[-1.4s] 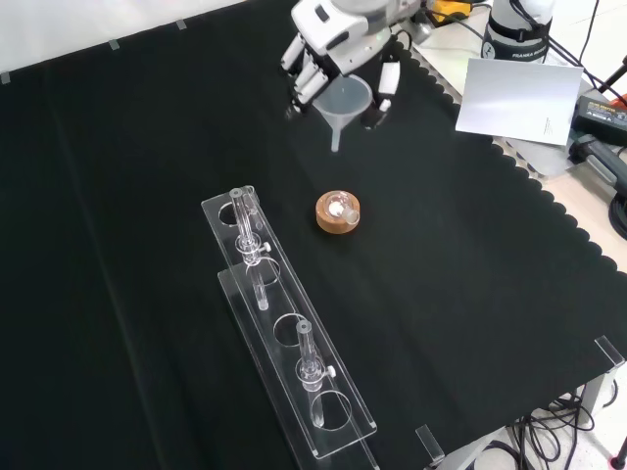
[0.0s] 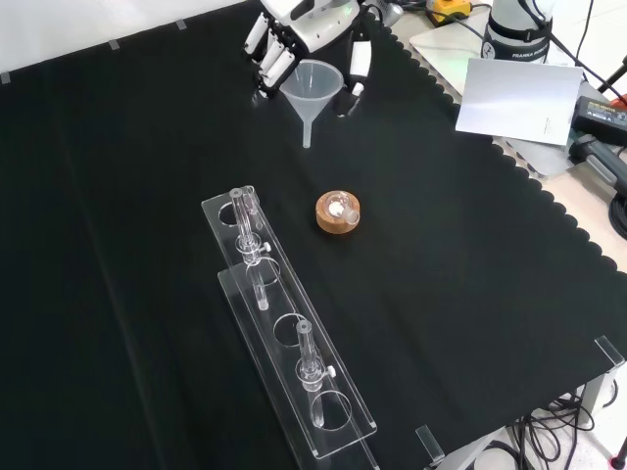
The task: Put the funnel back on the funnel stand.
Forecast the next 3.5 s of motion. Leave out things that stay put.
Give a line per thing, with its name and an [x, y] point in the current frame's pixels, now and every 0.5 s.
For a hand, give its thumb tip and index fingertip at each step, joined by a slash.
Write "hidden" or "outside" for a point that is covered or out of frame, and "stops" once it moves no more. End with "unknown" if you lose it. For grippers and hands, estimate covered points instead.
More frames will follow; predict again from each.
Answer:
translucent plastic funnel: [311, 95] [284, 111] [257, 128] [230, 144] [231, 166] [231, 188] [230, 200] [229, 202]
white five-fingered robot hand: [341, 112]/[258, 102] [315, 128]/[231, 120] [289, 145]/[203, 139] [264, 162]/[176, 158] [262, 181]/[179, 183] [260, 200]/[183, 208] [276, 207]/[177, 211] [301, 165]/[195, 158]

